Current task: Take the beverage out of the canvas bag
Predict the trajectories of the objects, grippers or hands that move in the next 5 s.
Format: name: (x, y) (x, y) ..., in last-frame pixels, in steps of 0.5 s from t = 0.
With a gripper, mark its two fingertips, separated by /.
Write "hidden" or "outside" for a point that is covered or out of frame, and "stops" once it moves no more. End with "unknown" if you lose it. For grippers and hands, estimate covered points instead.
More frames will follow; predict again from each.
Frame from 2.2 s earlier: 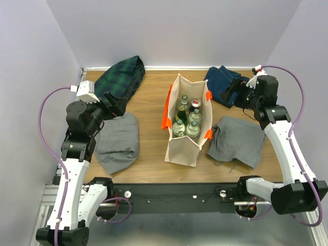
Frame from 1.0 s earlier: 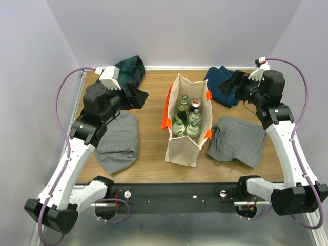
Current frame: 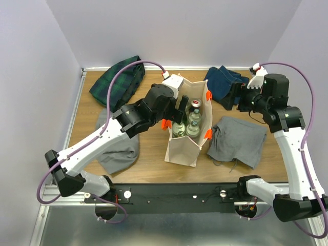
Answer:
robot's left gripper: (165, 103)/(183, 111) (182, 103)/(199, 114) (183, 112)/(199, 123) (174, 117)/(191, 126) (176, 125)/(189, 132) (173, 134)/(184, 141) (175, 140)/(183, 147) (174, 142)/(182, 149) (172, 131)/(187, 142) (175, 124)/(190, 135) (177, 129)/(191, 138)
robot's right gripper: (220, 101)/(237, 101) (218, 111)/(233, 111) (209, 123)/(221, 123) (213, 125)/(226, 127) (211, 131)/(223, 132) (207, 138)/(219, 138) (206, 141)/(217, 142) (205, 141)/(217, 142) (205, 140)/(216, 141) (205, 137)/(217, 138) (205, 136)/(217, 136)

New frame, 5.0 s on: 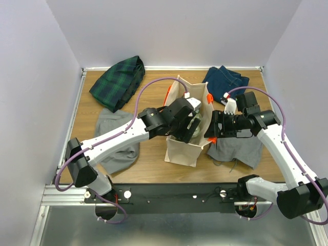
robot's left gripper: (177, 129)/(191, 138) (177, 131)/(190, 139) (181, 135)/(185, 137) (181, 135)/(185, 137) (180, 134)/(187, 138) (179, 133)/(188, 138) (178, 133)/(188, 138) (176, 134)/(186, 140) (176, 134)/(186, 140) (176, 134)/(186, 140) (178, 137)/(182, 139)

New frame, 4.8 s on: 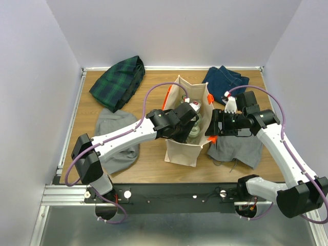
green glass bottle: hidden hidden hidden hidden hidden hidden (179, 137) (181, 132) (182, 128) (180, 127) (178, 124)
robot's left gripper: (177, 136)/(184, 140) (178, 136)/(182, 139) (178, 137)/(182, 139) (178, 137)/(182, 139) (178, 135)/(182, 138) (178, 132)/(183, 135) (179, 130)/(183, 133) (180, 124)/(185, 128) (180, 120)/(185, 124) (178, 120)/(182, 124) (176, 115)/(181, 118)

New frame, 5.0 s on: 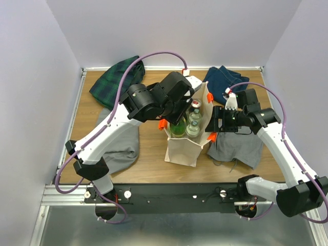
green glass bottle: (178, 124) (177, 115) (173, 106) (164, 95) (146, 86) (146, 84) (142, 84) (143, 87) (143, 90) (142, 94) (142, 94)
robot's left gripper: (176, 115)/(181, 118) (173, 107)/(178, 111) (169, 98)/(174, 102) (159, 87)/(165, 90) (141, 78)/(148, 80) (141, 75)/(147, 77) (137, 74)/(142, 74) (138, 78)/(143, 78) (138, 80)/(142, 80) (138, 84)/(142, 85) (138, 85)/(143, 85)
robot's right gripper: (206, 130)/(219, 130) (206, 130)/(219, 130) (206, 130)/(219, 130) (206, 129)/(219, 129) (206, 127)/(220, 128) (209, 114)/(223, 113) (210, 102)/(224, 101) (209, 102)/(224, 101) (209, 104)/(224, 102) stops

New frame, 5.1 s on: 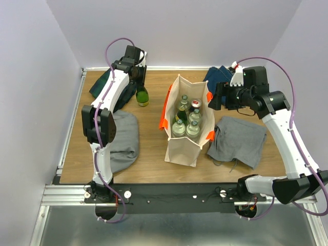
robot's left gripper: (138, 85)/(143, 85) (137, 83)/(146, 84) (130, 81)/(146, 83) (132, 73)/(151, 78) (138, 79)/(156, 84) (151, 92)/(168, 98) (166, 113)/(181, 123) (182, 117)/(197, 128) (184, 128)/(197, 139) (174, 132)/(189, 142) (169, 126)/(185, 136)
robot's right gripper: (209, 105)/(224, 104) (210, 105)/(225, 104) (210, 105)/(226, 103) (210, 114)/(225, 112) (218, 105)/(236, 109) (219, 89)/(236, 96) (218, 107)/(235, 112) (213, 122)/(228, 123) (212, 133)/(226, 133) (207, 123)/(217, 122) (202, 125)/(209, 125)

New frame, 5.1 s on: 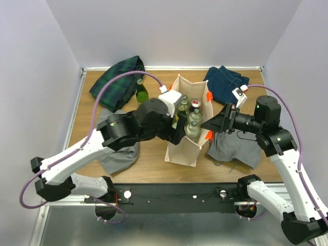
robot's left gripper: (168, 124)/(185, 134) (175, 114)/(193, 124) (178, 113)/(195, 123) (184, 121)/(200, 130) (183, 125)/(200, 133) (184, 123)/(201, 130) (187, 118)/(202, 124) (192, 118)/(206, 124) (192, 120)/(205, 126) (191, 123)/(202, 128) (189, 124)/(199, 129)
robot's right gripper: (202, 125)/(208, 125) (201, 133)/(207, 133) (203, 141)/(210, 141) (203, 145)/(209, 145) (203, 149)/(209, 148) stops

